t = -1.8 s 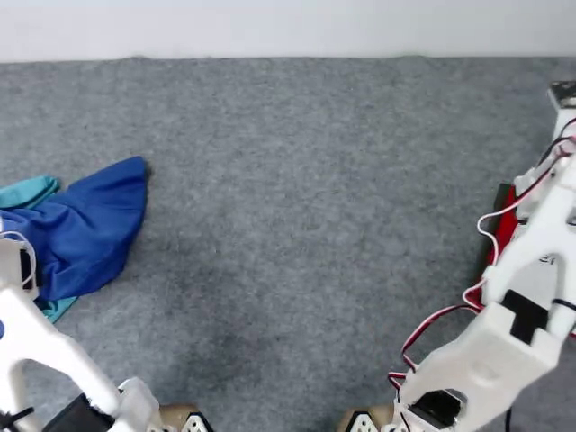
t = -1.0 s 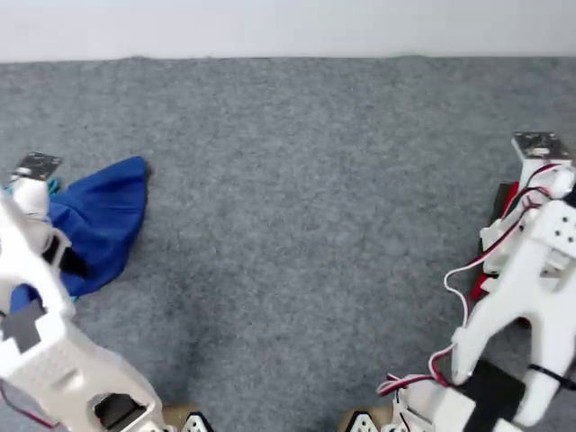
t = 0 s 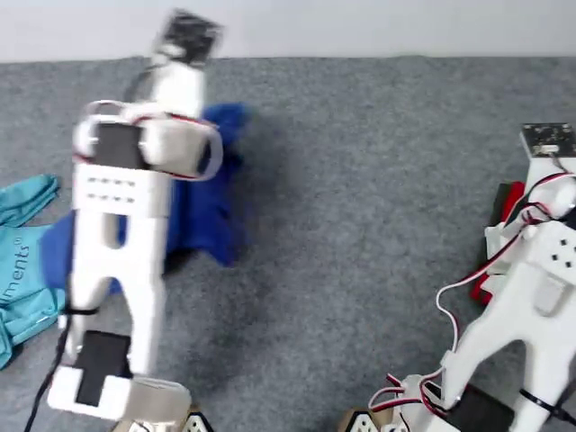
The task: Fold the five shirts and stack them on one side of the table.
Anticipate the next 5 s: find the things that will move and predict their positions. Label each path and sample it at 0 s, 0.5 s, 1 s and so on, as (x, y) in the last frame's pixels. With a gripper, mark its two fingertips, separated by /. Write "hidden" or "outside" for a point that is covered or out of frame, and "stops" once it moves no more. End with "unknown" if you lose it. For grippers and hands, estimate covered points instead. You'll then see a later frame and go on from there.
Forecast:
blue T-shirt: (155, 209) (204, 218) (213, 221) (211, 222) (210, 223) (207, 222) (205, 221) (212, 221) (254, 223) stops
left gripper: (196, 166)/(203, 166) (261, 169)/(278, 170) (202, 189)/(223, 188) (111, 214)/(136, 210) (20, 239)/(49, 231) (24, 239)/(53, 231) (28, 239)/(58, 230) (47, 240)/(77, 232) (126, 247)/(153, 245) (187, 281)/(209, 291) (151, 214)/(163, 220)
right gripper: (497, 274)/(502, 267) (448, 260)/(455, 251) (374, 260)/(383, 249) (294, 264)/(305, 250) (214, 268)/(227, 252) (230, 258)/(241, 246) (246, 248)/(254, 239) (277, 239)/(283, 233) (365, 234)/(372, 228) (355, 242)/(361, 236) (355, 240)/(364, 227)

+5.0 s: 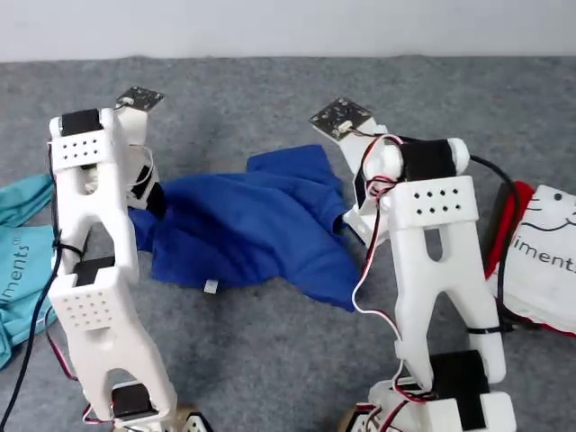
blue T-shirt: (254, 227) (254, 227) (254, 227) (254, 228) (257, 233) (236, 241) (217, 247) (207, 230) (204, 224) (195, 223) (193, 223)
left gripper: (151, 214)/(163, 220) (140, 245)/(166, 253) (150, 267)/(174, 286) (149, 266)/(170, 283) (128, 259)/(137, 265) (79, 278)/(85, 282) (60, 296)/(65, 300) (59, 300)/(65, 304) (59, 301)/(64, 305) (41, 298)/(47, 302) (37, 297)/(42, 301)
right gripper: (355, 240)/(364, 227) (355, 240)/(364, 227) (355, 240)/(364, 227) (355, 240)/(364, 227) (355, 240)/(364, 227) (339, 268)/(350, 253) (312, 265)/(324, 253) (296, 201)/(304, 193) (283, 170)/(291, 164) (268, 179)/(275, 173) (263, 186)/(278, 175)

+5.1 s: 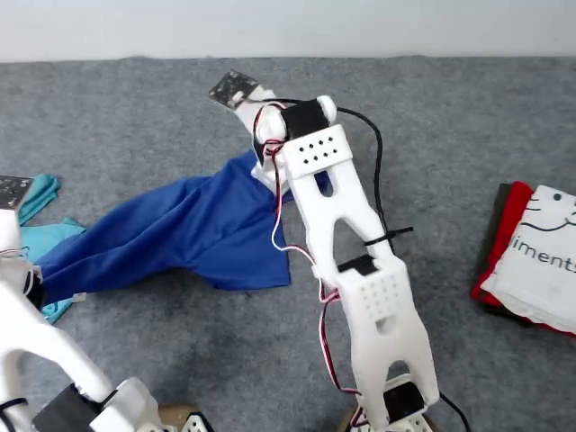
blue T-shirt: (193, 223) (197, 224) (200, 225) (200, 225) (201, 222) (211, 203) (241, 175) (265, 152) (285, 148) (301, 164) (298, 249)
left gripper: (37, 297)/(42, 301) (47, 295)/(52, 300) (55, 293)/(60, 298) (55, 293)/(60, 298) (62, 283)/(68, 287) (91, 222)/(98, 225) (87, 135)/(95, 138) (72, 101)/(81, 105) (52, 120)/(61, 123) (34, 143)/(43, 147) (56, 180)/(65, 184)
right gripper: (263, 187)/(279, 175) (255, 242)/(272, 228) (249, 287)/(266, 271) (249, 286)/(263, 274) (256, 260)/(263, 254) (300, 181)/(307, 174) (399, 130)/(407, 122) (488, 54)/(500, 43) (519, 57)/(533, 44) (544, 78)/(559, 65) (512, 160)/(526, 148)

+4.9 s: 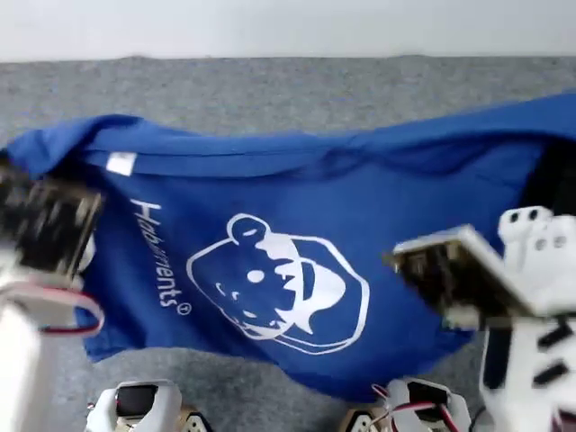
blue T-shirt: (301, 243) (288, 265) (288, 252) (288, 218) (288, 210) (288, 241) (289, 250) (288, 253) stops
left gripper: (27, 175)/(36, 179) (146, 187)/(154, 191) (158, 158)/(166, 161) (161, 118)/(167, 122) (158, 121)/(165, 124) (149, 186)/(156, 190) (155, 237)/(161, 241) (148, 249)/(155, 254) (146, 251)/(153, 257) (128, 245)/(148, 262) (129, 232)/(146, 244)
right gripper: (540, 158)/(556, 144) (423, 160)/(430, 154) (403, 131)/(410, 124) (409, 71)/(417, 65) (406, 70)/(413, 64) (389, 155)/(396, 149) (398, 221)/(404, 215) (392, 274)/(399, 268) (385, 300)/(392, 293) (398, 301)/(412, 288) (380, 249)/(392, 239)

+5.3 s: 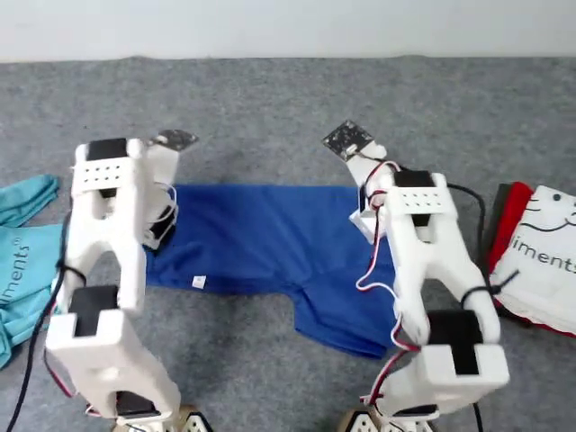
blue T-shirt: (284, 254) (279, 255) (281, 255) (281, 255) (281, 255) (281, 255) (281, 252) (281, 250) (277, 242) (273, 237) (272, 236)
left gripper: (148, 249)/(157, 256) (130, 275)/(138, 282) (141, 240)/(149, 246) (228, 243)/(236, 248) (307, 299)/(314, 309) (341, 325)/(343, 343) (350, 326)/(351, 341) (356, 323)/(357, 333) (354, 291)/(356, 298) (348, 249)/(352, 255) (321, 235)/(330, 243)
right gripper: (362, 239)/(372, 230) (360, 257)/(368, 251) (362, 229)/(370, 222) (419, 222)/(427, 216) (483, 280)/(491, 273) (497, 295)/(504, 288) stops

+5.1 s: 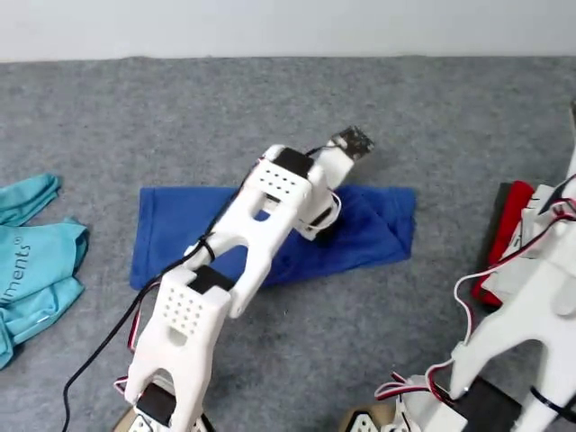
blue T-shirt: (272, 236) (272, 236) (272, 236) (272, 236) (272, 236) (272, 236) (272, 236) (223, 229) (245, 229) (263, 230) (282, 231)
left gripper: (315, 234)/(325, 242) (308, 216)/(324, 224) (298, 229)/(311, 239) (251, 234)/(269, 243) (148, 218)/(188, 221) (136, 227)/(174, 230) (146, 243)/(177, 247) (117, 220)/(123, 221) (167, 205)/(174, 207) (232, 213)/(239, 215) (298, 220)/(305, 224)
right gripper: (497, 295)/(504, 288) (501, 280)/(508, 273) (505, 255)/(512, 248) (502, 252)/(509, 245) (502, 252)/(509, 245) (502, 252)/(509, 245) (502, 252)/(509, 245) (505, 253)/(512, 246) (513, 257)/(520, 249) stops

